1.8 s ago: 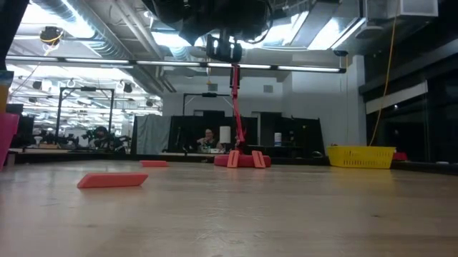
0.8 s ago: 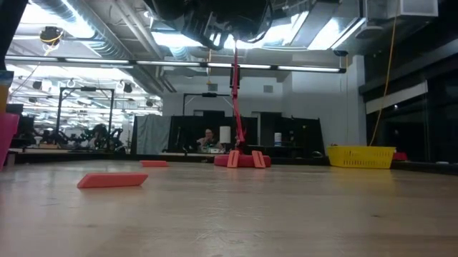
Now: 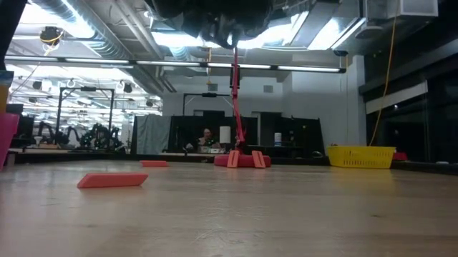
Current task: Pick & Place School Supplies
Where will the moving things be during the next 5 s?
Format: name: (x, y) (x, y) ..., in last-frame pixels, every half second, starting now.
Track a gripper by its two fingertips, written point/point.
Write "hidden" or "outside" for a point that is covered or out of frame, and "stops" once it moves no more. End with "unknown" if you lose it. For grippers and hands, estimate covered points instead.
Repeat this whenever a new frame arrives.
yellow-green highlighter: hidden hidden hidden (301, 76) (338, 96) (350, 111) (351, 115) (353, 126) (353, 136) (349, 142) (344, 146)
robot's left gripper: outside (281, 38)/(284, 14) (221, 32)/(221, 15) outside outside outside outside outside outside stops
robot's right gripper: outside outside outside (305, 65)/(308, 66) (353, 98)/(357, 98) (364, 117)/(367, 118) (355, 114)/(357, 116) (353, 130)/(356, 132) (359, 136)/(361, 138) (351, 143)/(353, 144) (339, 129)/(348, 139)

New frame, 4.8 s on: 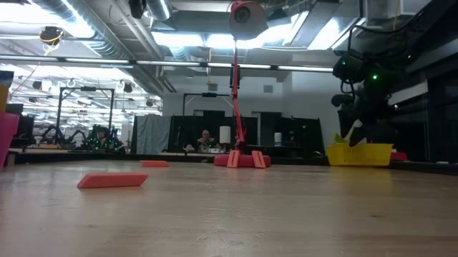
robot's left gripper: outside outside outside (167, 13)/(167, 5) (170, 26)/(172, 8) (166, 22)/(169, 2) (167, 22)/(169, 3) (166, 16)/outside (164, 12)/outside (165, 4)/outside outside
robot's right gripper: (344, 135)/(351, 143) (335, 123)/(343, 133) (326, 122)/(334, 130) (281, 74)/(290, 86) (271, 116)/(280, 125) (264, 143)/(273, 151) (259, 136)/(268, 141) (257, 152)/(270, 157) (255, 150)/(271, 156) (247, 159)/(264, 162) (254, 162)/(266, 163)

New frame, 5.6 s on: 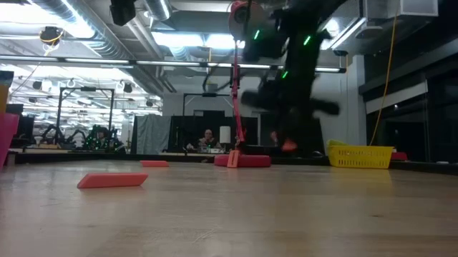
robot's left gripper: outside outside outside outside outside (143, 6)/outside (137, 3)/outside outside outside outside outside
robot's right gripper: (278, 147)/(284, 147) (451, 75)/outside outside outside outside (228, 68)/(227, 90) (165, 103)/(173, 128) (159, 131)/(168, 148) (154, 143)/(164, 158) (126, 103)/(132, 122) (122, 115)/(124, 121)

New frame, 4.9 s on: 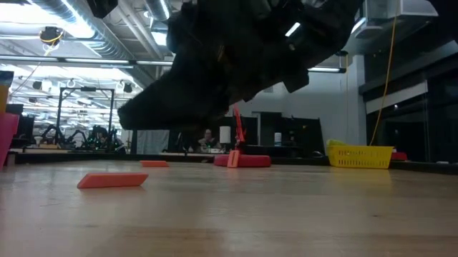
robot's left gripper: outside outside outside outside outside (128, 2)/outside (97, 45)/(87, 25) (90, 91)/(84, 73) (119, 147)/(117, 146) (117, 151)/(119, 149) (103, 162)/(108, 160)
robot's right gripper: (120, 108)/(122, 118) (130, 127)/(131, 129) (136, 135)/(132, 132) (139, 162)/(132, 155) (138, 161)/(132, 155) (125, 127)/(125, 129) outside/(173, 7) (262, 9)/(251, 30) (340, 43)/(313, 58) (333, 17)/(316, 30) (316, 15)/(305, 28)

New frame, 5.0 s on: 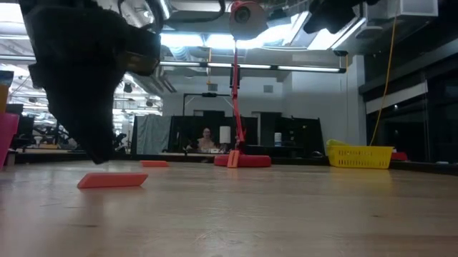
pink eraser: (112, 180) (112, 180) (144, 157) hidden hidden hidden hidden hidden hidden hidden hidden
robot's left gripper: (103, 162)/(108, 160) (98, 192)/(108, 193) (109, 188)/(113, 189) (179, 106)/(182, 99) outside outside outside outside outside outside outside
robot's right gripper: (316, 15)/(305, 28) (307, 6)/(297, 19) (307, 5)/(298, 19) outside outside outside outside outside outside outside outside

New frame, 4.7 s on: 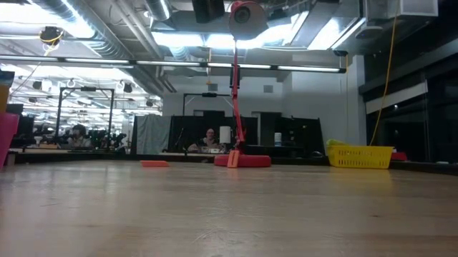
pink eraser: (154, 163) (154, 163) (154, 163) (154, 163) (154, 163) (154, 163) (154, 163) (157, 160) (205, 103) hidden hidden
robot's left gripper: outside (209, 7)/outside (201, 37)/(202, 22) (195, 58)/(198, 46) (162, 100)/(171, 98) (161, 149)/(160, 151) (155, 165)/(155, 165) (155, 168)/(156, 169) (203, 118)/(203, 111) outside outside
robot's right gripper: outside outside outside outside outside outside outside outside outside/(398, 17) outside outside

